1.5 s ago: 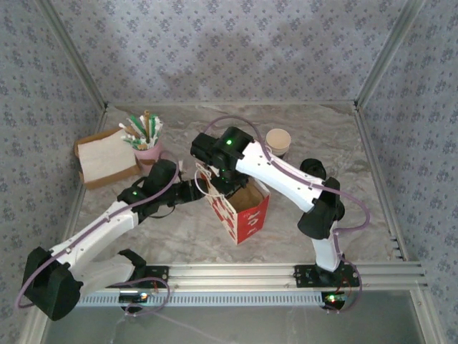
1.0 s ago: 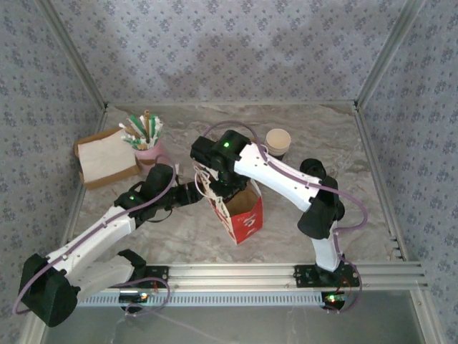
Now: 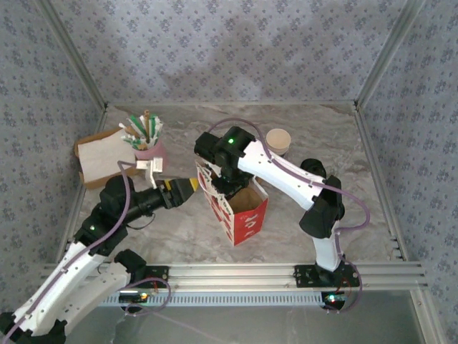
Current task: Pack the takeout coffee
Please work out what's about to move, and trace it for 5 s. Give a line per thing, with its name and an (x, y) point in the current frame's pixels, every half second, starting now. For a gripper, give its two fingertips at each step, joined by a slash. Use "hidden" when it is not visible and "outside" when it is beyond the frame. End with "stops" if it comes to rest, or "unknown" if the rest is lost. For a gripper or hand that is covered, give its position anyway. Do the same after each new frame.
brown pulp cup carrier: (235, 190) (235, 190) (235, 190) (235, 191) (234, 192) (234, 194) (234, 196) (233, 199) stops
robot's left gripper: (187, 182)/(198, 181) (205, 182)/(213, 184) (203, 177)/(210, 179) (201, 183)/(201, 183) stops
robot's right gripper: (230, 195)/(237, 191) (230, 195)/(237, 191) (230, 195)/(237, 191) (231, 195)/(237, 190) (232, 196)/(239, 192) (232, 199)/(238, 195) (232, 204)/(238, 199) (232, 206)/(239, 202) (231, 208)/(238, 203) (230, 210)/(240, 203) (227, 208)/(243, 197)

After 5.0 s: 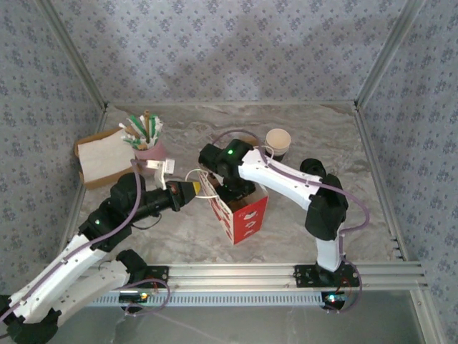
red and white paper bag: (233, 193) (233, 193) (232, 193) (231, 192) (231, 192) (231, 192) (229, 190) (220, 186) (210, 185) stops
brown pulp cup carrier: (231, 200) (231, 200) (231, 200) (230, 199) (230, 199) (230, 199) (228, 198) (220, 194) (212, 193) stops
robot's left gripper: (199, 185)/(199, 185) (199, 183)/(200, 183) (198, 182)/(199, 182) (185, 171)/(196, 170) (151, 180)/(170, 178) (169, 213)/(178, 209) (193, 208)/(200, 204) (180, 193)/(187, 189) (180, 191)/(187, 186) stops
robot's right gripper: (227, 208)/(243, 197) (221, 198)/(245, 184) (215, 180)/(241, 169) (241, 170)/(267, 158) (278, 188)/(302, 186) (278, 210)/(291, 211) (258, 227)/(269, 226) (239, 225)/(250, 223) (228, 226)/(240, 220) (240, 223)/(253, 217) (246, 209)/(260, 208)

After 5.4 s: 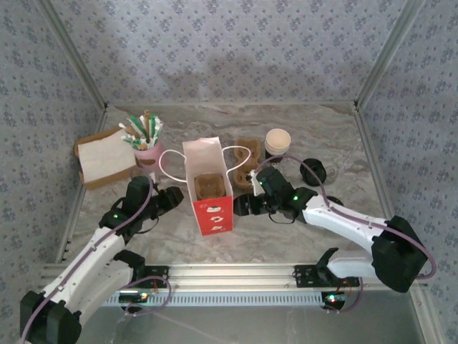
black lidded coffee cup: (328, 212) (328, 212) (328, 212) (328, 212) (327, 212) (321, 212) (313, 211) (313, 213) stops
robot's left gripper: (173, 198)/(181, 193) (171, 200)/(179, 195) (159, 199)/(172, 192) (152, 203)/(170, 194) (155, 204)/(173, 196) (156, 203)/(174, 195) (156, 204)/(174, 196) (156, 204)/(174, 196) (156, 203)/(174, 195) (158, 200)/(176, 192) (159, 199)/(177, 191)
robot's right gripper: (233, 207)/(247, 205) (235, 206)/(250, 203) (263, 190)/(289, 187) (318, 185)/(349, 195) (325, 190)/(349, 207) (316, 192)/(338, 210) (303, 195)/(324, 213) (306, 205)/(329, 222) (309, 191)/(336, 206) (307, 193)/(333, 205) (309, 200)/(333, 211)

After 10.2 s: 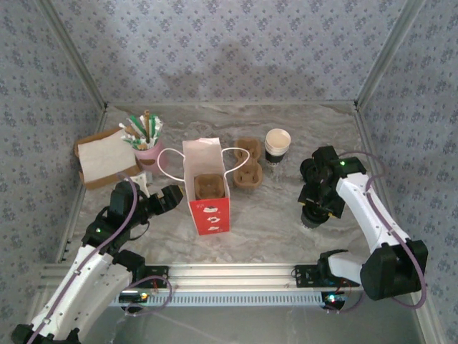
red and white paper bag: (207, 186) (207, 186) (207, 186) (207, 186) (215, 185) (217, 185) (217, 185) (217, 185) (222, 189) (224, 192) (226, 194)
brown pulp cup carrier: (210, 193) (210, 193) (210, 193) (210, 193) (216, 193) (217, 193) (217, 193) (217, 193) (221, 197) (223, 199) (224, 202)
black lidded coffee cup: (314, 214) (314, 213) (313, 212) (314, 208) (313, 202) (310, 191) (303, 184) (291, 179) (283, 181) (275, 181) (267, 180)
robot's left gripper: (163, 198)/(181, 190) (163, 200)/(181, 191) (166, 203)/(184, 194) (171, 207)/(187, 197) (185, 209)/(202, 202) (153, 192)/(169, 183) (158, 137)/(172, 131) (185, 141)/(196, 137) (202, 145)/(214, 142) (210, 147)/(222, 145) (214, 149)/(226, 147)
robot's right gripper: (305, 204)/(328, 213) (305, 203)/(327, 213) (306, 204)/(326, 212) (308, 201)/(327, 208) (306, 199)/(326, 205) (306, 186)/(327, 191) (302, 180)/(323, 183) (294, 177)/(313, 178) (287, 180)/(306, 180) (286, 179)/(304, 178) (279, 179)/(296, 176)

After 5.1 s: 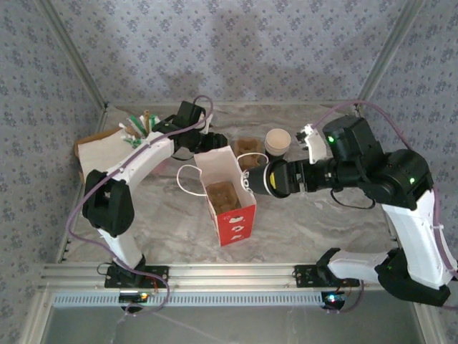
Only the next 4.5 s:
black lidded coffee cup: (266, 180) (245, 177) (229, 175) (228, 181) (228, 188) (229, 194) (230, 197) (231, 199) stops
robot's left gripper: (215, 149)/(226, 148) (209, 146)/(221, 144) (195, 141)/(206, 137) (193, 145)/(203, 141) (193, 149)/(203, 145) (193, 151)/(203, 148) (193, 151)/(204, 148) (194, 151)/(204, 148) (194, 153)/(204, 150) (185, 158)/(195, 154)
robot's right gripper: (274, 179)/(291, 176) (252, 177)/(271, 172) (227, 173)/(246, 166) (226, 179)/(245, 172) (222, 187)/(240, 178) (221, 193)/(239, 184) (221, 197)/(239, 188) (223, 201)/(240, 192) stops

